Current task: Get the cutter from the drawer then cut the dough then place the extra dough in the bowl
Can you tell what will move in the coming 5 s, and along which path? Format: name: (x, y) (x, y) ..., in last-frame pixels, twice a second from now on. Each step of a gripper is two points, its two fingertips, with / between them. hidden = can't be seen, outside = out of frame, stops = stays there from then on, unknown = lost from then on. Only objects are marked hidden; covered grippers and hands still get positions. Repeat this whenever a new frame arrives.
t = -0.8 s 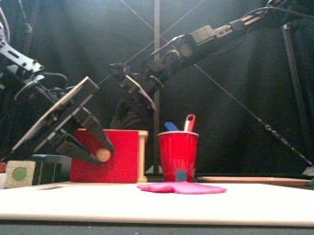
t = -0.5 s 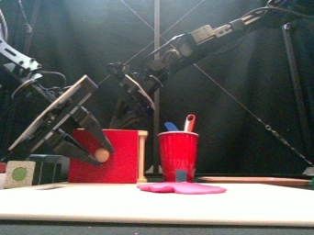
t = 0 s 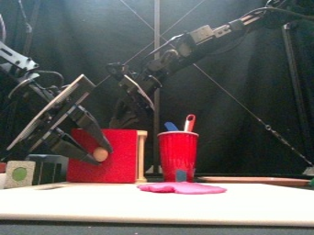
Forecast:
robot's left gripper: (80, 158)/(99, 139) (76, 159)/(100, 135) (84, 139)/(105, 114) (100, 92)/(110, 64) (91, 72)/(94, 46) (80, 88)/(86, 72) (77, 95)/(84, 81) (75, 97)/(82, 85) (72, 98)/(79, 86) (68, 98)/(75, 85) (68, 97)/(74, 85)
robot's right gripper: (115, 132)/(115, 132) (115, 133)/(115, 133) (114, 133)/(114, 133) (110, 130)/(111, 131) (111, 111)/(112, 112) (110, 82)/(113, 88) (103, 91)/(110, 103) (98, 118)/(106, 125) (99, 126)/(107, 130) (97, 134)/(105, 136) (100, 137)/(107, 139)

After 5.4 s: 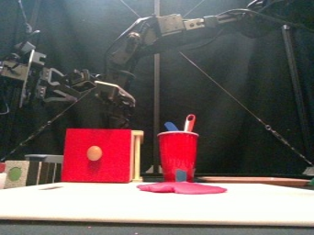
red drawer with wooden knob: (98, 156) (98, 155) (97, 153) (90, 148) stops
round metal cutter: hidden hidden (99, 130) (94, 125) (94, 129) (91, 120) (91, 105) (104, 92) (162, 87) (223, 118) (239, 135)
robot's left gripper: (68, 97)/(74, 85) (68, 98)/(74, 85) (66, 101)/(73, 88) (66, 103)/(73, 90) (65, 106)/(72, 93) (64, 107)/(71, 95) (62, 111)/(70, 99) (62, 111)/(70, 99) (62, 112)/(70, 100) (65, 110)/(74, 98) (67, 109)/(76, 97)
robot's right gripper: (102, 141)/(106, 141) (98, 125)/(102, 127) (100, 107)/(104, 109) (95, 109)/(99, 112) (94, 109)/(99, 112) (91, 102)/(96, 105) (93, 87)/(98, 90) (103, 72)/(107, 76) (156, 66)/(158, 72) (214, 91)/(215, 98) (249, 129)/(247, 134)

